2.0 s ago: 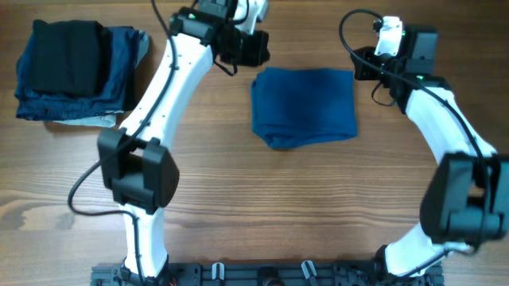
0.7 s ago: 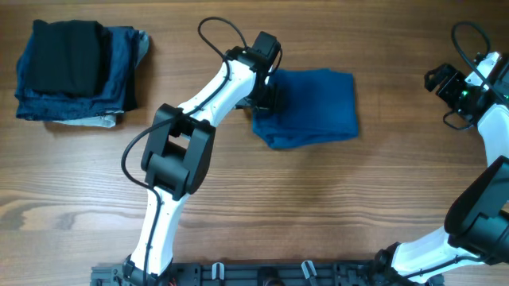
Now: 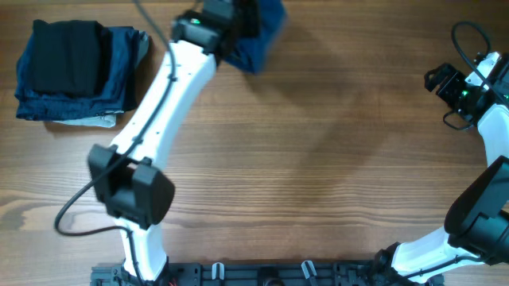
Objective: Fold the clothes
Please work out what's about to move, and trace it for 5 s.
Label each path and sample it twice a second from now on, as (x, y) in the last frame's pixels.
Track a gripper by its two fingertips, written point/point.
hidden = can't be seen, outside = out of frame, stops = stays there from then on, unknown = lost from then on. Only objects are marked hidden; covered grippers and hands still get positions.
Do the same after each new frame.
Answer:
folded blue garment: (250, 29) (138, 13) (70, 8) (77, 30) (73, 44) (70, 49) stops
robot's left gripper: (240, 12)/(241, 12) outside outside (43, 25)/(43, 24) (31, 78)/(49, 51) (91, 65)/(91, 65) (12, 54)/(12, 53) (12, 68)/(12, 68) (36, 36)/outside stops
robot's right gripper: (427, 76)/(454, 97) (427, 76)/(453, 97) (427, 76)/(453, 97) (427, 76)/(453, 97) (427, 75)/(453, 97) (427, 76)/(453, 97) (427, 76)/(453, 97) (427, 76)/(453, 97) (427, 76)/(453, 97) (430, 33)/(476, 42) (404, 220)/(464, 193)

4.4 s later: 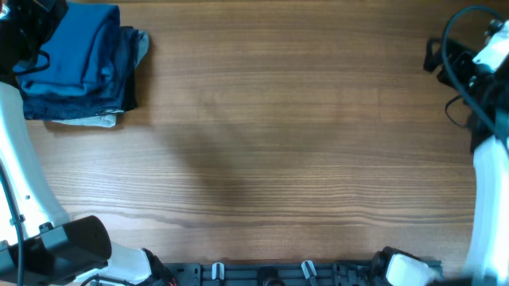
robot's left gripper: (36, 36)/outside (36, 36)/outside (37, 36)/outside (37, 36)/outside (37, 36)/outside (37, 36)/outside (31, 34)/outside (96, 130)/(138, 116) (138, 144)/(169, 135) (137, 154)/(167, 143) (129, 153)/(170, 151)
robot's right gripper: (430, 43)/(466, 61) (418, 238)/(484, 205) (366, 154)/(415, 136) (352, 147)/(393, 140) (350, 150)/(391, 144) stops

